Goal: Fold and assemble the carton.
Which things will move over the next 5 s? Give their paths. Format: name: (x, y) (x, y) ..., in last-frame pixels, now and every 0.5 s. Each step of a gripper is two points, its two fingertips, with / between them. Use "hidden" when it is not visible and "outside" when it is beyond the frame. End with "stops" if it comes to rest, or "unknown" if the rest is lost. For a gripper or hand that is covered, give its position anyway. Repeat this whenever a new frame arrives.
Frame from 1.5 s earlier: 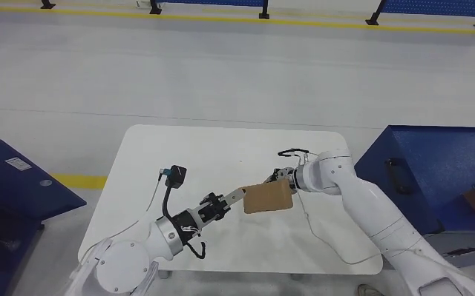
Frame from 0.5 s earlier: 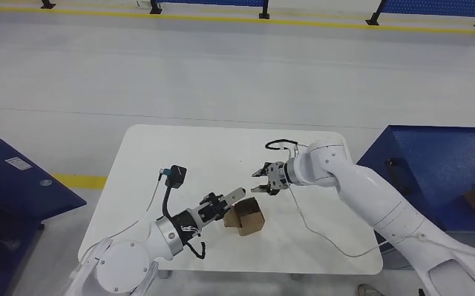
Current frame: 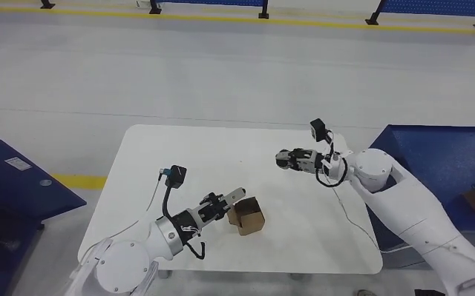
small brown cardboard carton: (246, 216) (246, 216) (246, 216) (249, 215) (257, 210) (261, 214) (263, 220) stops
robot's left gripper: (222, 199)/(244, 189) (222, 199)/(244, 189) (222, 228)/(256, 231) (231, 222)/(254, 220) (242, 215)/(243, 215) (248, 212)/(249, 211) (252, 214)/(252, 214) (240, 222)/(259, 211) (242, 245)/(269, 228) (239, 237)/(268, 220) (241, 234)/(270, 217)
robot's right gripper: (275, 154)/(275, 154) (275, 154)/(277, 156) (277, 150)/(285, 160) (277, 150)/(285, 160) (277, 150)/(285, 160) (277, 150)/(285, 160) (277, 150)/(285, 160) (289, 152)/(294, 162) (279, 177)/(297, 171) (279, 195)/(301, 180) (269, 210)/(290, 191)

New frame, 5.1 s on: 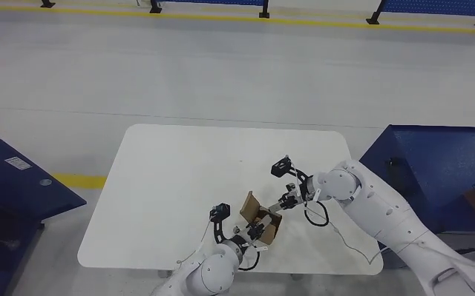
small brown cardboard carton: (262, 221) (262, 221) (262, 221) (263, 221) (263, 221) (263, 220) (263, 220) (266, 222) (269, 223) (273, 223) (275, 223)
robot's left gripper: (243, 230)/(271, 214) (243, 231)/(270, 212) (233, 248)/(267, 227) (235, 242)/(269, 220) (234, 241)/(267, 219) (229, 224)/(259, 198) (209, 220)/(237, 193) (221, 231)/(252, 207) (230, 236)/(263, 216) (234, 237)/(267, 219) (235, 235)/(269, 218)
robot's right gripper: (269, 210)/(290, 191) (269, 207)/(291, 189) (270, 213)/(292, 191) (271, 215)/(293, 192) (270, 218)/(291, 194) (271, 207)/(291, 183) (302, 227)/(318, 197) (287, 228)/(307, 199) (282, 218)/(304, 192) (282, 212)/(304, 190) (295, 207)/(314, 190)

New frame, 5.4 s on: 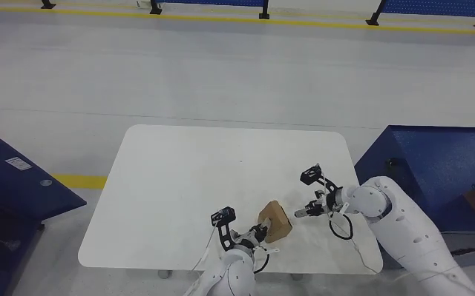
robot's right gripper: (294, 215)/(318, 197) (282, 219)/(305, 199) (285, 208)/(308, 193) (281, 214)/(302, 195) (280, 215)/(301, 196) (278, 217)/(299, 197) (277, 216)/(298, 195) (276, 218)/(297, 198) (277, 215)/(298, 195) (276, 221)/(297, 200) (276, 220)/(298, 199)

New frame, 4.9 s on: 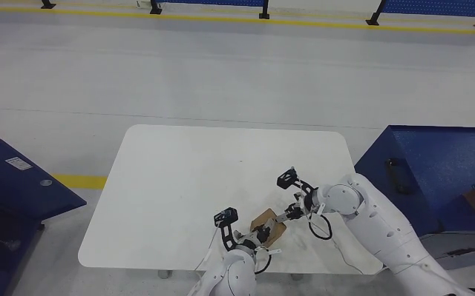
small brown cardboard carton: (268, 228) (269, 226) (268, 226) (268, 226) (267, 227) (268, 227) (268, 227) (266, 226) (263, 217) (260, 209) (255, 204)
robot's left gripper: (241, 234)/(274, 217) (243, 228)/(277, 213) (249, 217)/(289, 213) (243, 198)/(285, 225) (249, 210)/(278, 246) (245, 212)/(271, 247) (245, 213)/(273, 246) (252, 216)/(272, 238) (249, 209)/(270, 228) (250, 212)/(264, 210) (226, 194)/(245, 186)
robot's right gripper: (276, 220)/(298, 200) (276, 218)/(298, 196) (275, 217)/(297, 196) (275, 216)/(297, 196) (281, 207)/(297, 203) (264, 213)/(282, 209) (258, 214)/(275, 210) (256, 215)/(272, 211) (268, 193)/(281, 195) (285, 184)/(294, 183) (285, 184)/(294, 183)

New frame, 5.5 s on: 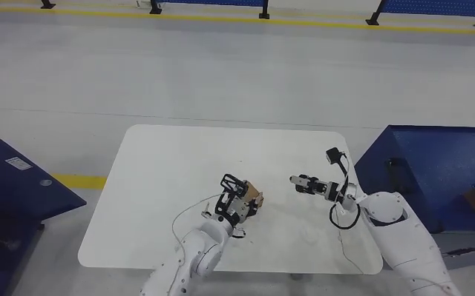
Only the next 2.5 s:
robot's left gripper: (246, 181)/(265, 193) (254, 187)/(255, 187) stops

